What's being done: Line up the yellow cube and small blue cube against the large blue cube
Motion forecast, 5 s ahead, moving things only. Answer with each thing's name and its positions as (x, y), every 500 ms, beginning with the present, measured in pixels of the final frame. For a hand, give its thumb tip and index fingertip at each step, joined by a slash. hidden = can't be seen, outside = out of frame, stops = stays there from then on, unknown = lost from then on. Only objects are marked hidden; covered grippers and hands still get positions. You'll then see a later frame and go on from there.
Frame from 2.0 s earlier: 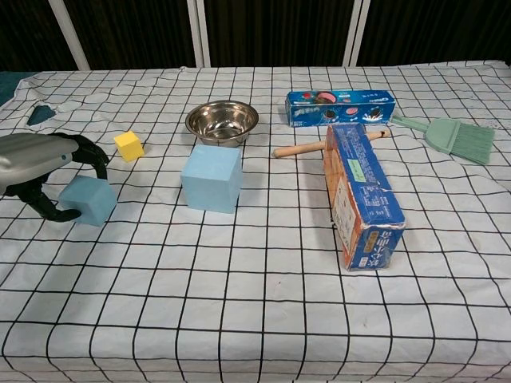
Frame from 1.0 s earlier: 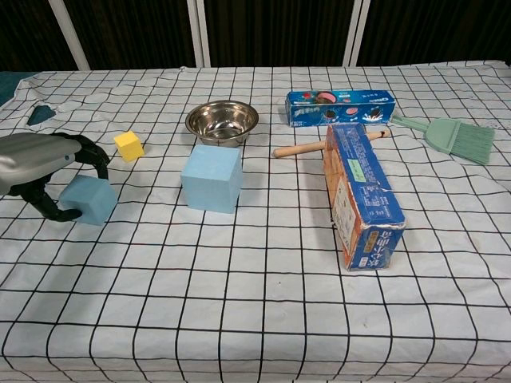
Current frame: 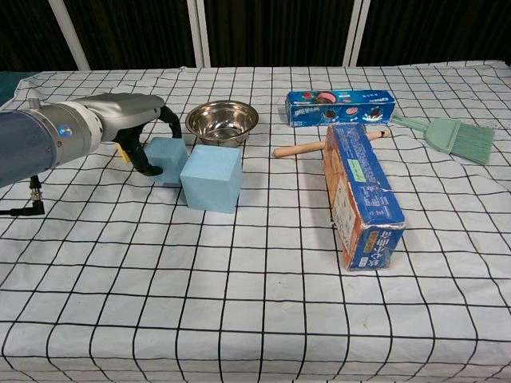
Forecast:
small blue cube: (166, 160) (176, 172) (179, 177) stops
five-fingered robot hand: (161, 171)/(178, 138) (170, 184)/(189, 151) (174, 188)/(191, 156) (173, 202)/(204, 141) (122, 163)/(151, 103) (103, 134)/(132, 90) (110, 147)/(137, 110) (121, 151)/(141, 127) (123, 156)/(141, 135) (122, 155)/(136, 135) (119, 152)/(131, 134)

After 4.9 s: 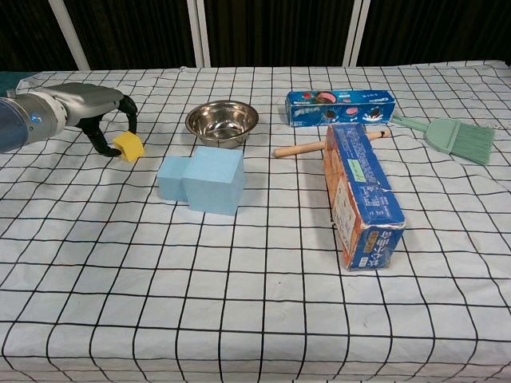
yellow cube: (129, 147) (123, 148) (122, 146) (119, 147) (108, 167) (132, 172) (141, 173) (150, 175) (157, 177) stops
five-fingered robot hand: (120, 152)/(133, 134) (114, 152)/(127, 135) (113, 149)/(126, 132) (109, 151)/(122, 132) (98, 172)/(109, 152) (124, 176)/(131, 156) (135, 178)/(140, 158) (145, 181)/(149, 160) (152, 185)/(157, 162) (149, 183)/(158, 146) (123, 192)/(141, 148)

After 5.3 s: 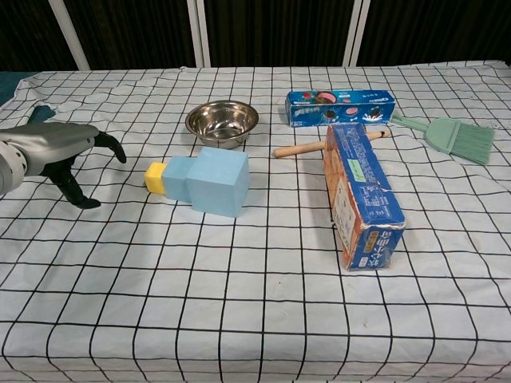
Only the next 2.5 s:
five-fingered robot hand: (99, 204)/(124, 162) (115, 211)/(138, 170) (124, 218)/(148, 173) (131, 220)/(154, 169) (118, 205)/(143, 150) (94, 181)/(121, 121)

